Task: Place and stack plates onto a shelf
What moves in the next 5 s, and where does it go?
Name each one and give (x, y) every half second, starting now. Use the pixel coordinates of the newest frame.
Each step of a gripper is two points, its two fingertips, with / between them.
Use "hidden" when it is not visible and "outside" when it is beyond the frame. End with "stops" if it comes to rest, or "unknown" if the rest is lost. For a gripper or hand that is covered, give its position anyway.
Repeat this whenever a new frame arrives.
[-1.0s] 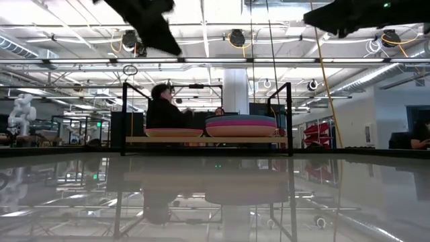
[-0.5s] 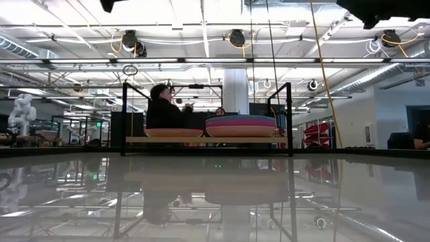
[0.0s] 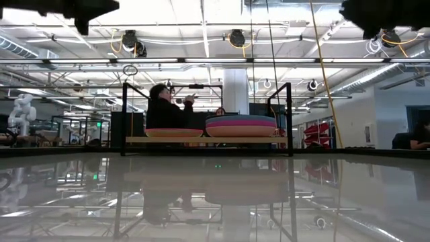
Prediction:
robot's left gripper: (121, 7)/(121, 7) (116, 36)/(116, 36) (118, 69)/(118, 68) stops
robot's right gripper: (344, 3)/(340, 9) (332, 46)/(328, 51) (329, 58)/(327, 62) stops

